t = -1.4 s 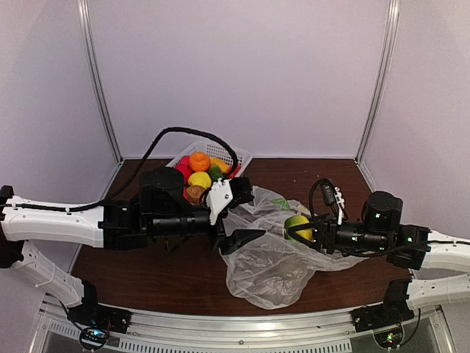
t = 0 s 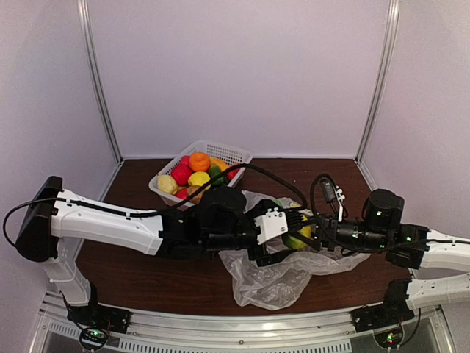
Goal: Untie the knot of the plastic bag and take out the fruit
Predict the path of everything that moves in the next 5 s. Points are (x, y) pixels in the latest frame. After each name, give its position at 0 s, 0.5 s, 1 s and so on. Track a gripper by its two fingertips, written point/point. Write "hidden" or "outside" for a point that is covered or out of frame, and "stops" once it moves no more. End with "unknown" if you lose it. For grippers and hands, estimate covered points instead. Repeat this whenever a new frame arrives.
green-yellow mango: (297, 232) (293, 230) (289, 228) (276, 211) (252, 182) (205, 152) (208, 131) (217, 142) (226, 153) stops
clear plastic bag: (281, 250) (287, 255) (294, 259) (313, 262) (328, 263) stops
robot's left gripper: (288, 213)/(295, 250) (289, 218)/(295, 244) (284, 218)/(291, 243) (269, 211)/(279, 232) (244, 180)/(257, 196) (198, 155)/(213, 162) (200, 137)/(214, 140) (199, 138)/(212, 140) (196, 141)/(214, 143) (192, 139)/(210, 141) (138, 122)/(163, 121)
robot's right gripper: (288, 228)/(294, 225) (288, 227)/(293, 224) (297, 225)/(307, 219) (305, 211)/(319, 207) (303, 173)/(330, 173) (330, 174)/(356, 178) (331, 180)/(357, 184) (336, 185)/(361, 190) (337, 189)/(361, 194) (336, 190)/(360, 194) (342, 174)/(367, 179)

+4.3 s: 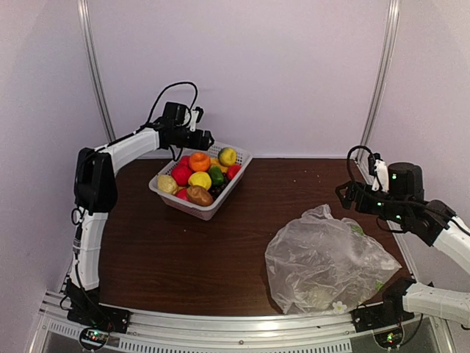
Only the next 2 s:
robot's left gripper: (196, 140)/(213, 143) (165, 118)/(189, 120) (95, 165)/(120, 160) (93, 197)/(118, 192) (90, 200)/(116, 196)
robot's right gripper: (337, 189)/(361, 194) (333, 184)/(359, 187) (363, 173)/(387, 180) (372, 181)/(395, 189) (378, 186)/(401, 194)

